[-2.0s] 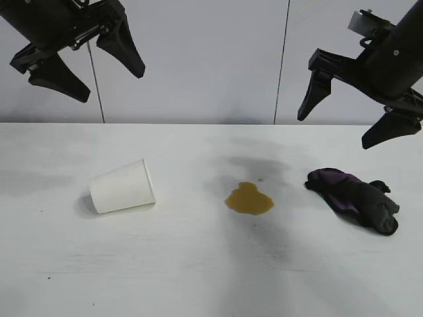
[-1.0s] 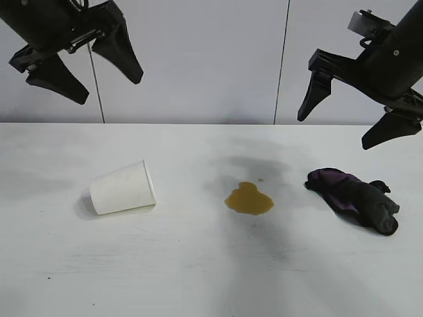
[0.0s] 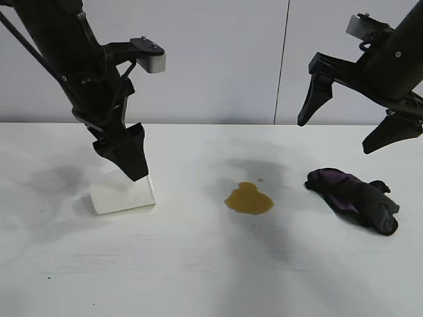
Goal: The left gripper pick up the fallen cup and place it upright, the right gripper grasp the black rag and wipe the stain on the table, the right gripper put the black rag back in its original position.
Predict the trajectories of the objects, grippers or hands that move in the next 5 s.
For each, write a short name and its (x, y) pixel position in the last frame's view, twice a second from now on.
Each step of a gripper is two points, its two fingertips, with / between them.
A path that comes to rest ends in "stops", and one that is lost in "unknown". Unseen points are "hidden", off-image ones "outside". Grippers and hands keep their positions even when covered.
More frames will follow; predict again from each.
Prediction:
white paper cup: (123, 189) (123, 189) (123, 189) (129, 189) (151, 175) (153, 121) (146, 134) (141, 154) (139, 164) (139, 172) (137, 177)
robot's left gripper: (132, 160)/(141, 182) (136, 175)/(146, 198) (140, 190)/(150, 214) (142, 195)/(149, 213) (157, 169)/(165, 185) (163, 103)/(169, 110) (150, 123)/(153, 136) (147, 146)/(151, 160) (146, 153)/(149, 168) (146, 158)/(149, 175) (152, 151)/(156, 171)

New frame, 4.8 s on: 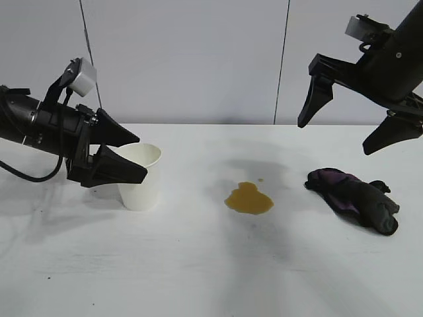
black rag: (355, 199) (355, 199) (355, 199) (355, 199) (355, 199) (355, 199) (355, 199) (351, 197) (301, 176) (234, 177) (259, 182)
robot's left gripper: (149, 154)/(152, 175) (144, 139)/(150, 153) (112, 124)/(137, 104) (105, 116)/(139, 98) (96, 122)/(133, 105) stops
robot's right gripper: (313, 136)/(355, 153) (313, 136)/(355, 153) (313, 136)/(355, 153) (313, 134)/(355, 151) (313, 134)/(355, 151) (375, 156)/(422, 162) (351, 192)/(392, 195) (364, 211)/(370, 212) (308, 169)/(314, 170) (235, 173)/(241, 174) (247, 201)/(253, 201)

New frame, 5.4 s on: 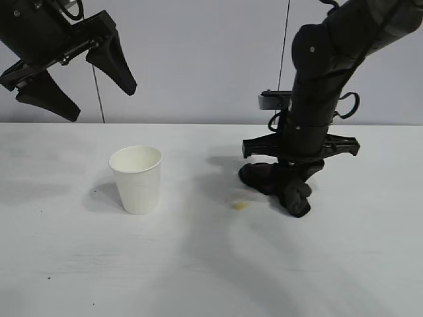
black rag: (278, 186) (292, 184) (270, 189) (283, 185) (250, 200) (222, 211) (254, 198) (287, 184) (291, 193) stops
robot's right gripper: (285, 191)/(291, 191) (277, 192)/(283, 193) (231, 203)/(237, 203) (295, 191)/(300, 191) (283, 194)/(288, 194) (224, 211)/(230, 211) (277, 197)/(283, 196) (299, 188)/(305, 188) (281, 159)/(323, 162) (287, 124)/(329, 138) (299, 110)/(341, 125)

